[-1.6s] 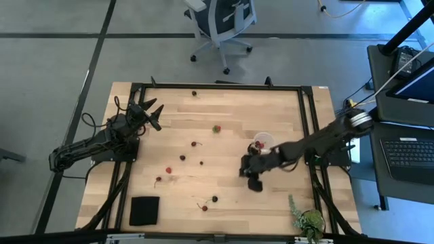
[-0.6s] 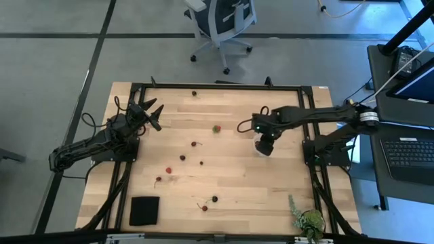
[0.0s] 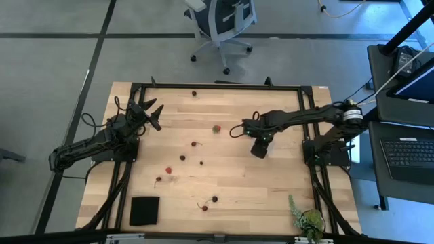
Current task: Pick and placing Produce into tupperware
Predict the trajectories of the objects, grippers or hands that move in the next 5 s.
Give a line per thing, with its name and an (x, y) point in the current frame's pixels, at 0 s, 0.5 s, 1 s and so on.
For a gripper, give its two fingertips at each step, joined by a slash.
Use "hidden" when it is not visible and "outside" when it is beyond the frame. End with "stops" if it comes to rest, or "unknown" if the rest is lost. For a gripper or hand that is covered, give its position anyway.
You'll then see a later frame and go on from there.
robot's right gripper: (261, 145)/(262, 141) (260, 147)/(263, 141) (261, 141)/(264, 135) (221, 123)/(222, 115) (214, 132)/(215, 125) (215, 131)/(215, 124) (214, 134)/(213, 128) (213, 133)/(213, 129) (214, 132)/(214, 127) (214, 132)/(214, 127) (215, 128)/(215, 124)

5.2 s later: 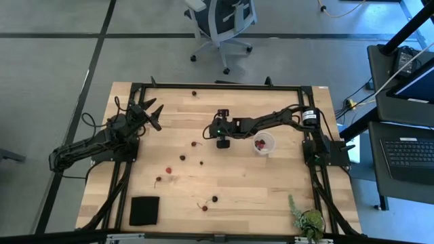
robot's left gripper: (157, 99)/(163, 105) (157, 99)/(163, 105) (156, 99)/(163, 105) (156, 99)/(163, 105) (156, 99)/(163, 105) (156, 99)/(163, 105) (156, 99)/(163, 105) (156, 99)/(163, 104) (171, 122)/(171, 131) (173, 130)/(171, 140) (175, 139)/(173, 149)
robot's right gripper: (215, 126)/(215, 126) (213, 124)/(213, 124) (226, 127)/(226, 127) (253, 134)/(253, 134) (258, 141)/(258, 140) (260, 142)/(260, 142) (259, 143)/(259, 142) (250, 143)/(252, 137) (243, 152)/(244, 144) (234, 156)/(235, 148) (230, 156)/(231, 148)

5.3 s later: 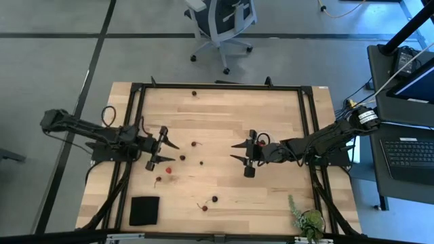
dark cherry: (214, 199) hidden hidden hidden hidden hidden (217, 157) (219, 146) (224, 140) (227, 141) (231, 140)
robot's left gripper: (180, 150)/(176, 160) (200, 168)/(196, 178) (207, 190)/(204, 200) (211, 193)/(210, 203) (211, 194)/(211, 202) (211, 195)/(211, 196) (214, 176)/(214, 176) (212, 140)/(212, 140) (220, 138)/(220, 138) (222, 137)/(222, 137) (227, 137)/(227, 137)
robot's right gripper: (230, 156)/(231, 147) (231, 156)/(232, 148) (234, 157)/(235, 149) (235, 157)/(236, 149) (235, 157)/(236, 149) (235, 157)/(236, 149) (233, 157)/(235, 149) (228, 152)/(229, 143) (226, 144)/(228, 135) stops

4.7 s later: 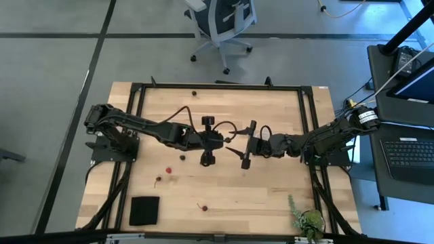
dark cherry: (228, 140) (233, 140) (233, 141) (233, 141) (238, 138) (250, 139) (258, 144) hidden hidden hidden hidden
robot's left gripper: (223, 137)/(223, 137) (228, 137)/(228, 137) (229, 137)/(229, 137) (229, 137)/(229, 137) (220, 135)/(221, 141) (207, 133)/(208, 140) (207, 133)/(208, 140) (207, 133)/(208, 140) (198, 130)/(200, 137) (201, 147)/(202, 154) (200, 156)/(200, 163)
robot's right gripper: (226, 147)/(229, 133) (226, 146)/(229, 134) (227, 144)/(228, 137) (227, 143)/(228, 137) (231, 136)/(233, 131) (250, 136)/(253, 132) (263, 145)/(266, 142) (262, 146)/(266, 141) (257, 145)/(261, 140) (243, 143)/(246, 136) (242, 143)/(245, 136)

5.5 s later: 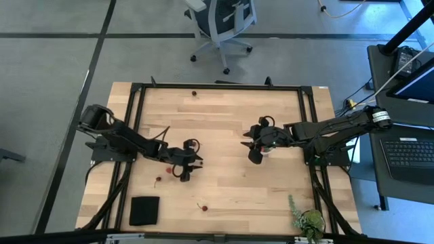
small blueberry: (201, 163) (201, 163) (201, 163) (202, 162) (221, 146) (229, 137) (229, 138) (230, 138) (230, 138) (230, 137) (241, 135)
robot's left gripper: (203, 160)/(203, 167) (203, 161)/(203, 168) (203, 163)/(203, 166) (204, 161)/(204, 163) (223, 145)/(222, 147) (230, 135)/(230, 137) (230, 137)/(230, 139) (232, 137)/(232, 140) (232, 137)/(232, 139) (230, 137)/(231, 140) (226, 134)/(227, 141)
robot's right gripper: (241, 143)/(243, 136) (241, 143)/(243, 136) (241, 143)/(243, 136) (241, 143)/(243, 136) (236, 142)/(239, 135) (230, 142)/(232, 135) (227, 141)/(230, 134) (227, 140)/(229, 134) (228, 138)/(228, 136) (229, 138)/(229, 136) (237, 136)/(238, 134)

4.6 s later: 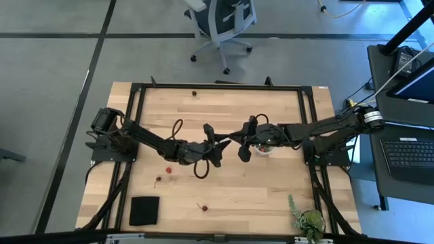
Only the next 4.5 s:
small blueberry: (230, 137) (243, 134) hidden hidden hidden hidden hidden hidden hidden hidden
robot's left gripper: (230, 135)/(231, 140) (222, 133)/(224, 140) (214, 140)/(215, 148) (208, 144)/(209, 152) (208, 145)/(209, 152) (207, 145)/(208, 152) (195, 138)/(196, 146) (196, 136)/(196, 144) (200, 138)/(199, 146) (198, 140)/(198, 146)
robot's right gripper: (230, 137)/(230, 135) (243, 135)/(244, 134) (262, 141)/(263, 140) (262, 145)/(263, 143) (261, 146)/(263, 143) (259, 147)/(264, 141) (258, 148)/(263, 141) (256, 147)/(261, 141) stops

